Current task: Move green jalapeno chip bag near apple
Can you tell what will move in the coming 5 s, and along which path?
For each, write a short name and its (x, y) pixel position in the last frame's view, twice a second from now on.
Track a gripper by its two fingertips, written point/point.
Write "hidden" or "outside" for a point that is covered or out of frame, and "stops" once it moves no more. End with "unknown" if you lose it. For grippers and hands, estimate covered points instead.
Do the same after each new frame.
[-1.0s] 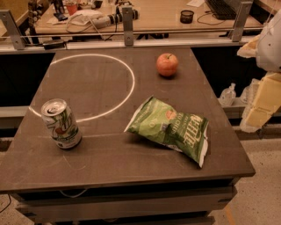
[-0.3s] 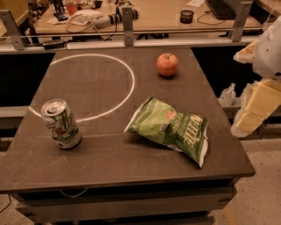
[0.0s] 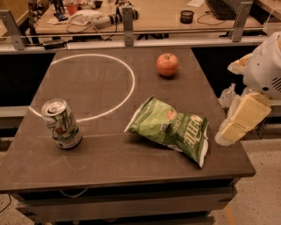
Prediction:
green jalapeno chip bag: (170, 128) (170, 128) (170, 128) (170, 128) (170, 128) (170, 128) (169, 126) (175, 121) (192, 110) (212, 98) (220, 94)
robot gripper: (221, 141)/(230, 68) (200, 147)/(216, 80) (185, 151)/(204, 87) (173, 156)/(193, 93) (166, 159)/(186, 96) (163, 162)/(181, 97) (166, 152)/(180, 103) (175, 136)/(185, 105) (193, 117)/(203, 96) (213, 105)/(223, 88) (220, 102)/(231, 85)

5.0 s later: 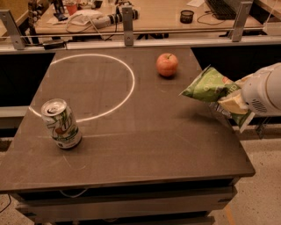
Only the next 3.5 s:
green jalapeno chip bag: (220, 94) (220, 86) (222, 71) (216, 61) (209, 58) (201, 59) (193, 60) (188, 61)
robot gripper: (220, 102)/(231, 85) (219, 92)/(231, 78) (220, 77)/(229, 66) (213, 65)/(223, 56) (205, 61)/(215, 53) (197, 61)/(206, 53) (189, 61)/(198, 54) (184, 62)/(194, 55)

